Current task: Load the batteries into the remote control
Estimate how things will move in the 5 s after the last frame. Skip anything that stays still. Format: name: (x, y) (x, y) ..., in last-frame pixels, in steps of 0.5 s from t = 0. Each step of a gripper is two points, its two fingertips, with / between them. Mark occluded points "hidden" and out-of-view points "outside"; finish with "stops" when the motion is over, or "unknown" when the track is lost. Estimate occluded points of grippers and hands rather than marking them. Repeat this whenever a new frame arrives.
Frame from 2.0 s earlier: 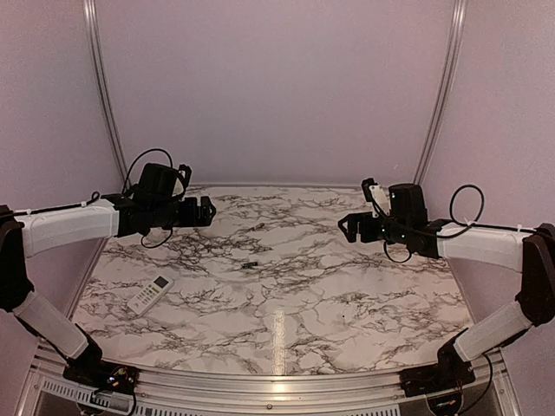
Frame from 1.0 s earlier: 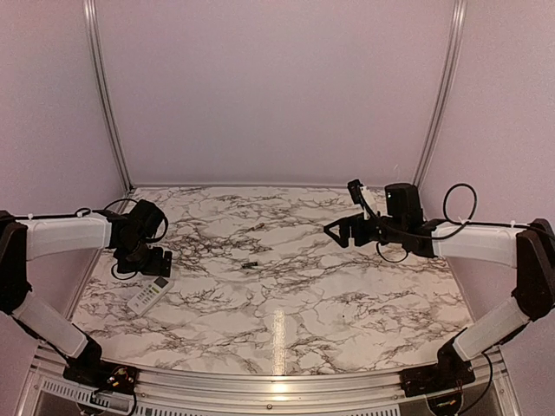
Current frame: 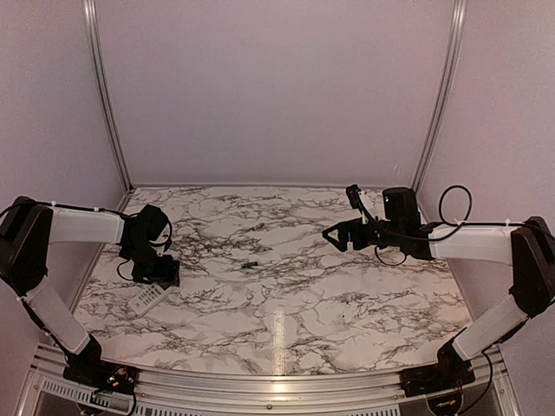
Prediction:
white remote control: (152, 296) (156, 298) (159, 301) (161, 307) (164, 309) (164, 309) (164, 309) (175, 310) (176, 310) stops
robot's left gripper: (155, 283)/(179, 284) (160, 282)/(190, 290) (162, 286)/(184, 292) (174, 288)/(191, 293) (172, 275)/(204, 281) (137, 290)/(171, 290) (128, 301)/(161, 293) (145, 311)/(174, 299) (165, 301)/(195, 294) (153, 299)/(186, 299) (157, 310)/(189, 309)

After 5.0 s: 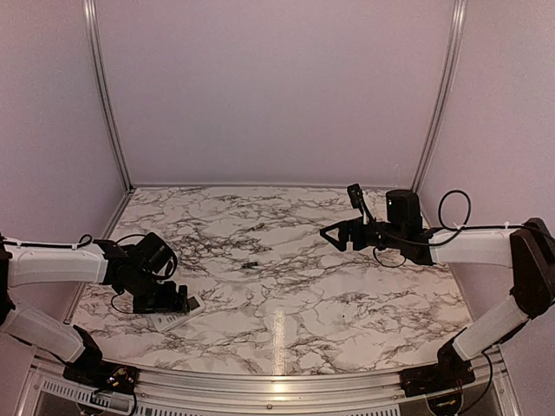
white remote control: (178, 314) (185, 317) (192, 319) (220, 319) (245, 323) (247, 335) (246, 338) (245, 337) (262, 312) (272, 300) (281, 286)
white battery cover: hidden hidden hidden hidden hidden hidden hidden (214, 353) (232, 323) (243, 309) (254, 297)
robot's left gripper: (157, 310)/(189, 309) (169, 322)/(197, 324) (180, 319)/(200, 326) (212, 318)/(230, 326) (244, 327)/(252, 334) (246, 339)/(244, 342) (247, 344)/(241, 346) (246, 346)/(235, 348) (236, 271)/(244, 288) (249, 288)/(255, 300) (262, 290)/(263, 293)
robot's right gripper: (321, 232)/(341, 227) (321, 232)/(340, 226) (324, 240)/(342, 234) (329, 257)/(342, 244) (315, 300)/(313, 267) (294, 337)/(284, 296) (276, 340)/(268, 314) (273, 341)/(271, 335) (288, 305)/(288, 300) (299, 295)/(298, 291) (307, 285)/(304, 276)

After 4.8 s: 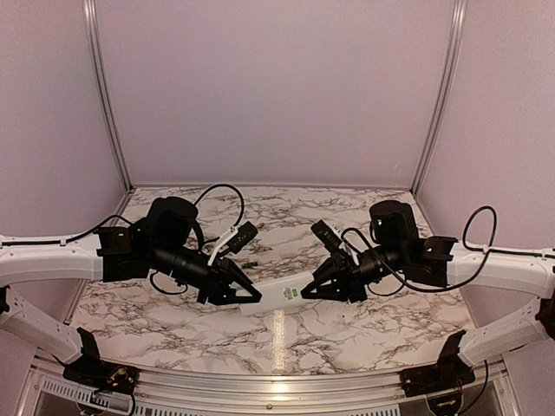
white remote control: (278, 293) (288, 272) (299, 257) (304, 249) (306, 245) (308, 243) (311, 241) (312, 241) (313, 240) (315, 239) (318, 239)
white battery cover: (250, 301) (263, 288) (276, 275) (282, 268) (284, 263) (287, 259) (290, 256) (290, 256) (291, 255) stops
robot's left gripper: (258, 293)/(259, 296) (269, 279)/(270, 281) (283, 266)/(284, 267) (289, 255)/(290, 256) (285, 253)/(291, 254) (288, 256)/(294, 254) stops
robot's right gripper: (303, 293)/(302, 290) (313, 269)/(309, 254) (311, 252)/(307, 245) (310, 244)/(308, 241) (308, 239)/(308, 238) (310, 236)/(311, 235) (315, 235)/(316, 235) (315, 235)/(316, 234) (316, 235)/(316, 235) (318, 234)/(319, 234) (320, 234)/(321, 234)

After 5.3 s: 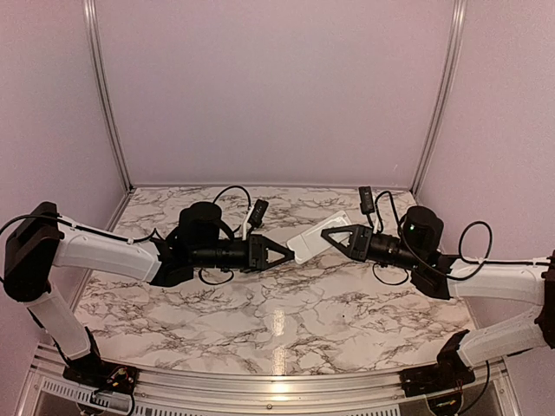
white remote control: (321, 237) (325, 238) (329, 238) (333, 238) (334, 238) (332, 241) (329, 247) (326, 255) (323, 258) (324, 261) (327, 265)
white battery cover: (297, 251) (284, 250) (272, 249) (260, 247) hidden hidden hidden (198, 283) stops
robot's left gripper: (291, 255)/(292, 255) (291, 256)/(291, 256) (286, 249)/(286, 249) (263, 247)/(263, 247) (223, 265)/(223, 265) (205, 286)/(205, 286) (203, 286)/(209, 287) (212, 266)/(227, 267) (269, 244)/(279, 245) (303, 260)/(310, 263) (306, 270)/(313, 274)
robot's right gripper: (323, 233)/(324, 233) (328, 230)/(329, 231) (332, 229)/(332, 229) (337, 232)/(337, 233) (337, 233)/(337, 234) (335, 236)/(335, 237) (332, 242)/(333, 243) (329, 248)/(329, 249) (325, 254)/(325, 254) (323, 259)/(323, 260) (323, 253)/(324, 254)

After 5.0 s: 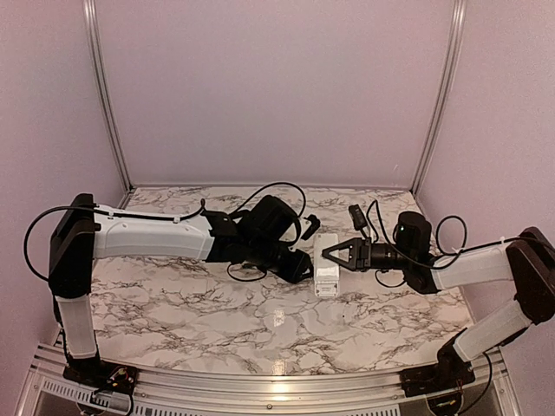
robot's left gripper: (306, 270)/(313, 274) (275, 259)/(289, 265) (290, 237)/(300, 241) (300, 236)/(310, 241) (298, 250)/(307, 254) (305, 249)/(315, 253) (306, 247)/(317, 252) (256, 254)/(268, 267) (254, 248)/(263, 262) (251, 248)/(256, 257) (250, 257)/(254, 263)

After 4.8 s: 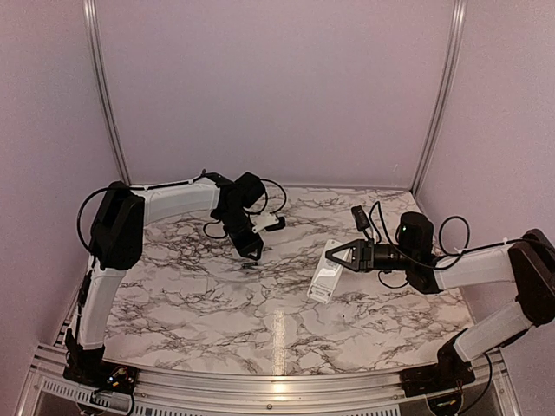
white remote control: (328, 271) (328, 273) (328, 278) (322, 280) (314, 280) (311, 280) (311, 280) (310, 279) stops
small dark battery: (250, 264) (249, 264) (251, 260) (281, 278) (305, 296) (307, 300) (307, 301) (305, 302) (304, 304) stops
robot's left gripper: (252, 251)/(257, 259) (250, 263)/(252, 265) (243, 273)/(244, 274) (288, 272)/(288, 274) (309, 295)/(309, 298) (311, 300)/(311, 303) (311, 298)/(310, 301) (308, 299)/(308, 302) (307, 299)/(307, 306) (303, 296)/(302, 315) (301, 279)/(303, 305)
robot's right gripper: (327, 254)/(327, 255) (327, 256)/(327, 257) (326, 260)/(327, 261) (318, 261)/(319, 262) (306, 263)/(306, 265) (303, 261)/(304, 263) stops

